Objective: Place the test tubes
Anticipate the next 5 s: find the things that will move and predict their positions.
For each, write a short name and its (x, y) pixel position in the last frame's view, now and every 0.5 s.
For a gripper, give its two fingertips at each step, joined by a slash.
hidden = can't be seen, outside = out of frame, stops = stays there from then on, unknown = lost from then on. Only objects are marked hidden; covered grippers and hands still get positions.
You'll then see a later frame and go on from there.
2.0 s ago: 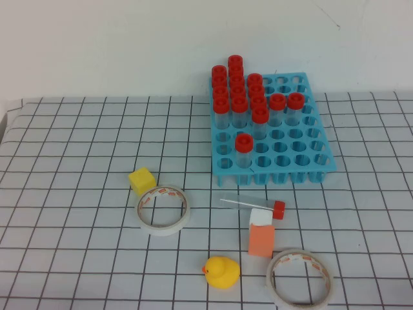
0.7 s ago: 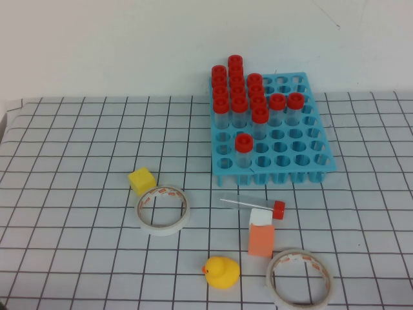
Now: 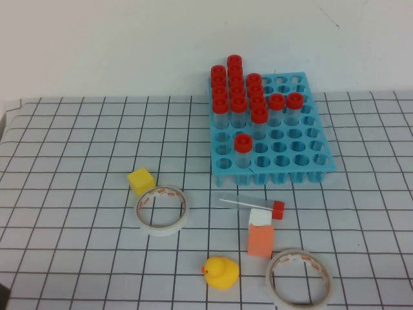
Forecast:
clear test tube with red cap: (252, 205) (252, 205) (252, 205) (252, 205) (252, 205) (252, 205) (253, 208) (255, 215) (247, 225) (221, 216) (233, 186)
white cube: (261, 221) (261, 221) (261, 221) (261, 221) (261, 221) (261, 221) (260, 223) (255, 231) stops
orange cube: (261, 240) (261, 240) (261, 240) (261, 240) (261, 240) (261, 240) (261, 242) (261, 251) stops
left gripper: outside outside (113, 227)/(108, 216) (163, 204)/(159, 186) (202, 208)/(199, 188) (228, 212)/(226, 190) (233, 217)/(232, 198) (231, 225)/(231, 211) (220, 238)/(220, 223) (201, 243)/(193, 227) (222, 231)/(205, 212)

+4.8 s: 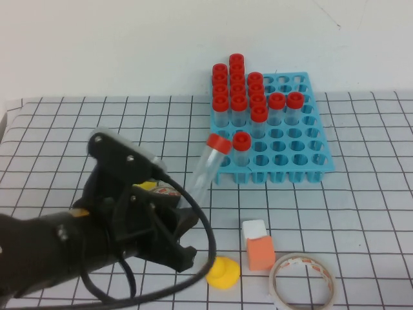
clear test tube with red cap: (205, 172) (275, 207) (309, 237) (328, 200) (321, 193) (320, 188) (318, 186) (340, 174) (363, 161) (384, 160) (407, 151)
left gripper: (198, 216)/(181, 202) (258, 252)/(242, 228) (288, 280)/(274, 251) (308, 245)/(295, 215) (303, 236)/(290, 207) (303, 232)/(288, 204) (301, 229)/(286, 202) (264, 212)/(252, 190) (228, 196)/(217, 178) (176, 210)/(167, 198) outside
right gripper: outside outside outside outside (383, 192)/(393, 163) (336, 176)/(341, 143) (321, 168)/(327, 146) (340, 158)/(350, 136) (358, 147)/(373, 125) (373, 148)/(393, 126) (400, 134)/(409, 118)

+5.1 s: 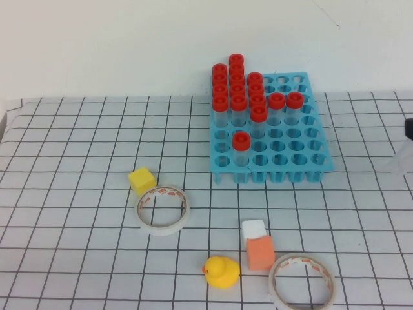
clear test tube with red cap: (412, 147) (368, 110) (346, 105) (324, 100) (312, 97) (313, 100) (313, 104) (312, 111) (311, 118) stops
right gripper: (406, 128)/(412, 113) (353, 98)/(370, 87) (332, 93)/(348, 82) (310, 87)/(325, 77) (299, 84)/(313, 73) (300, 88)/(314, 77) (300, 91)/(314, 80) (299, 86)/(316, 74) (307, 62)/(327, 48) outside outside

